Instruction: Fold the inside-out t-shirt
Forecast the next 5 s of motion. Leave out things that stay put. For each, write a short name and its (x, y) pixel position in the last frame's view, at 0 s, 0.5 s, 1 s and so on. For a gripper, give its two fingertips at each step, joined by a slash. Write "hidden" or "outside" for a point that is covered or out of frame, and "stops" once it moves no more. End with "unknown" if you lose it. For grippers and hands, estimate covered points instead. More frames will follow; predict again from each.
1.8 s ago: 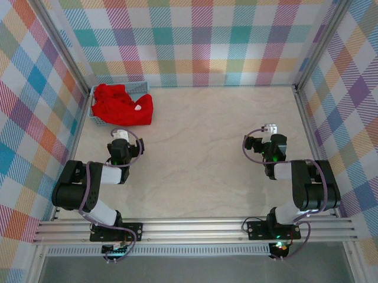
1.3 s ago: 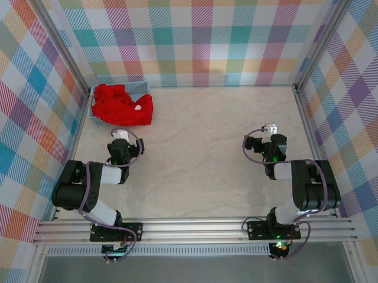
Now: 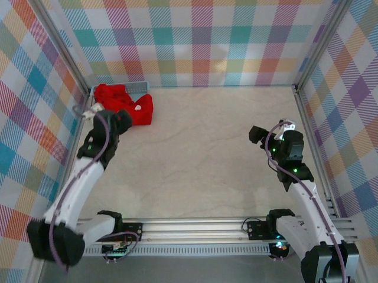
red t-shirt: (121, 107) (121, 107) (121, 107) (119, 107) (118, 105) (113, 93) (118, 71) (168, 96) (191, 146) (193, 156) (193, 156)
robot's left gripper: (103, 127)/(122, 114) (109, 109)/(126, 98) (110, 110)/(125, 100) (106, 112)/(112, 107) (105, 103)/(105, 102) (95, 78)/(95, 77) (100, 51)/(101, 50) (165, 70)/(166, 69) (178, 138)/(191, 137) (166, 166)/(183, 165) (176, 167)/(181, 166)
robot's right gripper: (254, 128)/(272, 134) (249, 134)/(266, 141) (242, 140)/(259, 147) (240, 143)/(258, 150) (238, 142)/(255, 148) (241, 142)/(258, 148) (242, 144)/(260, 150) (244, 146)/(262, 153) (239, 150)/(256, 157) (215, 154)/(234, 156) (197, 155)/(211, 154)

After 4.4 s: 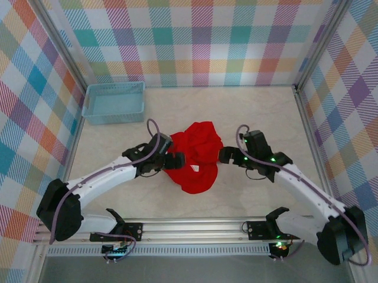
red t-shirt: (193, 156) (193, 156) (193, 156) (193, 147) (195, 143) (197, 145) (199, 146) (196, 152) (191, 157) (186, 163) (188, 161)
robot's left gripper: (163, 161)/(181, 160) (175, 167)/(183, 166) (174, 165)/(174, 165) (157, 151)/(157, 151) (144, 123)/(144, 123) (156, 131)/(156, 131) (143, 131)/(143, 131) (137, 160)/(137, 160) (134, 164)/(134, 164) (135, 163)/(135, 163) (138, 117)/(138, 117)
robot's right gripper: (221, 155)/(240, 158) (197, 155)/(213, 155) (201, 154)/(208, 153) (227, 139)/(227, 139) (252, 125)/(252, 124) (242, 142)/(242, 142) (251, 118)/(252, 118) (224, 138)/(242, 138) (236, 159)/(250, 164) (243, 156)/(244, 156) (258, 96)/(259, 96)

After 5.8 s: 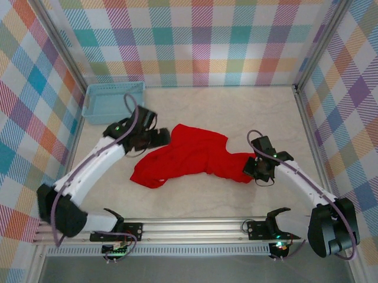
red t-shirt: (192, 156) (192, 156) (200, 140) (213, 114) (196, 154) (198, 160) (198, 160) (197, 160) (196, 161) (196, 156) (198, 144)
robot's left gripper: (147, 144)/(166, 139) (170, 129)/(187, 127) (179, 127)/(180, 127) (156, 80)/(156, 80) (143, 171)/(145, 170) (141, 169)/(158, 164) (157, 168)/(171, 168) (164, 170)/(166, 170) (153, 166)/(153, 166) (147, 163)/(148, 163) (134, 131)/(134, 131)
robot's right gripper: (249, 172)/(249, 172) (249, 167)/(249, 167) (253, 165)/(253, 165) (273, 101)/(273, 101) (248, 166)/(248, 166) (245, 164)/(257, 169) (251, 165)/(263, 171) (250, 171)/(261, 177) (249, 178)/(259, 184) (254, 181)/(254, 182) (270, 136)/(270, 136)

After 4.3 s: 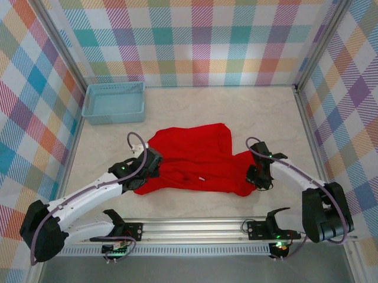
red t-shirt: (195, 160) (197, 149) (199, 151) (202, 161) (204, 172) (201, 158) (201, 156) (201, 154) (202, 148) (202, 142) (202, 139)
robot's left gripper: (150, 165)/(150, 165) (141, 146)/(141, 146) (113, 109)/(113, 109) (86, 97)/(86, 97) (149, 92)/(149, 92) (154, 104)/(154, 104) (147, 89)/(161, 85) (148, 119)/(165, 115) (159, 155)/(174, 151) (165, 136)/(179, 131) (160, 149)/(179, 146)
robot's right gripper: (251, 182)/(254, 184) (262, 155)/(262, 156) (284, 112)/(285, 112) (324, 102)/(325, 102) (271, 99)/(272, 99) (255, 111)/(256, 112) (252, 89)/(262, 92) (235, 119)/(250, 122) (228, 160)/(242, 164) (228, 138)/(240, 144) (226, 156)/(242, 158)

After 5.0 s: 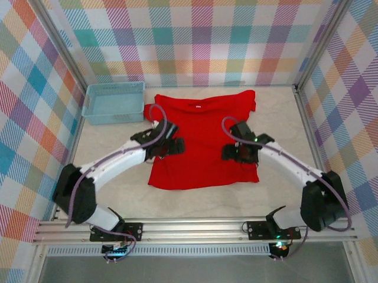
robot's left gripper: (160, 148)/(179, 146) (152, 178)/(170, 176) (152, 177)/(170, 174) (152, 171)/(172, 170) (185, 167)/(204, 179) (195, 171)/(213, 185) (189, 171)/(208, 184) (189, 172)/(207, 185) (200, 168)/(218, 182) (203, 168)/(216, 176) (206, 154)/(207, 154)
robot's right gripper: (227, 155)/(242, 157) (234, 179)/(246, 181) (237, 181)/(238, 181) (241, 176)/(241, 177) (240, 166)/(241, 166) (240, 178)/(244, 179) (240, 181)/(246, 182) (244, 180)/(245, 180) (242, 171)/(243, 171) (246, 166)/(246, 166) (242, 161)/(248, 163)

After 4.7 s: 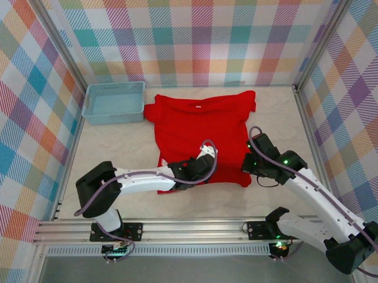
red t-shirt: (201, 139) (201, 139) (202, 138) (202, 137) (202, 136) (202, 135) (206, 134) (209, 130) (207, 128) (204, 129) (197, 135)
robot's left gripper: (204, 162)/(209, 164) (206, 149)/(206, 149) (206, 142)/(206, 142) (204, 142)/(204, 142) (202, 141)/(202, 141) (204, 135)/(204, 135) (210, 117)/(210, 117) (223, 122)/(224, 122) (216, 114)/(216, 114) (197, 99)/(198, 99) (168, 87)/(168, 87)
robot's right gripper: (248, 164)/(249, 164) (234, 163)/(246, 165) (205, 191)/(216, 186) (197, 184)/(208, 178) (200, 169)/(213, 164) (199, 156)/(212, 150) (195, 135)/(209, 134) (195, 125)/(212, 126) (196, 126)/(213, 127) (201, 126)/(207, 127) (207, 142)/(207, 142)

